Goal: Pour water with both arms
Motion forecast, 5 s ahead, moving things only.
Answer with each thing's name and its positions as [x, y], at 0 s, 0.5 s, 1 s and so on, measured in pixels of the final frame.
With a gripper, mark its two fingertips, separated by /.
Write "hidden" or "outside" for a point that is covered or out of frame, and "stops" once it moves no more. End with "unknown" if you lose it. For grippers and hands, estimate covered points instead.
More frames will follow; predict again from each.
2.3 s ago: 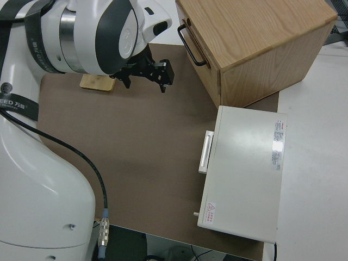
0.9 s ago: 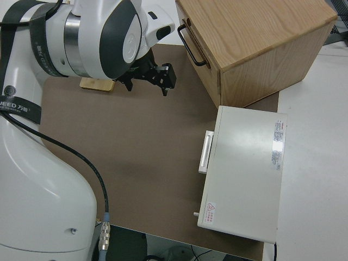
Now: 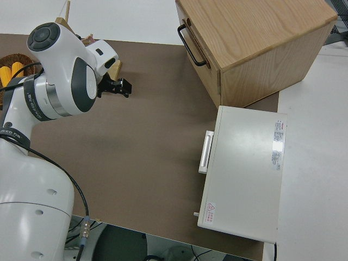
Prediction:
pink mug: [97, 52] [97, 52] [97, 52] [97, 52] [97, 51] [97, 51] [96, 50] [97, 49] [100, 48] [103, 46] [109, 45]
black robot gripper: [100, 97]/[127, 97] [95, 87]/[119, 86] [90, 76]/[111, 75] [91, 66]/[110, 65] [93, 60]/[109, 59] [96, 58]/[107, 57] [98, 56]/[106, 55] [101, 54]/[106, 53] [104, 52]/[108, 51] [106, 49]/[111, 49] [113, 48]/[118, 47]

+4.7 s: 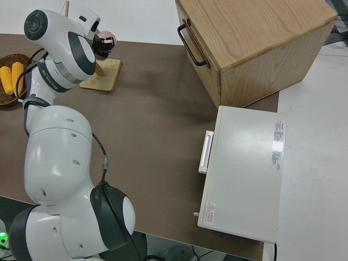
pink mug: [104, 45] [114, 45] [114, 57] [97, 86] [79, 102] [58, 105] [40, 109] [38, 111] [37, 113] stops
black robot gripper: [107, 48]/[112, 48] [118, 47]/[124, 47] [117, 59]/[122, 59] [97, 90]/[101, 92] [76, 108]/[80, 110] [55, 113]/[59, 116] [37, 119]/[40, 121] [34, 119]/[37, 122] [31, 119]/[35, 123] [29, 118]/[35, 124] [27, 116]/[35, 126]

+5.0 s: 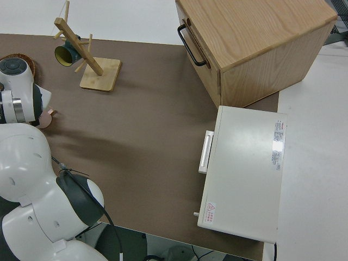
black robot gripper: [27, 116]/[35, 126] [53, 97]/[72, 110] [78, 91]/[103, 102] [103, 91]/[132, 98] [128, 92]/[160, 94] [135, 93]/[168, 94] [132, 94]/[165, 95] [123, 93]/[157, 94] [117, 92]/[152, 94] stops

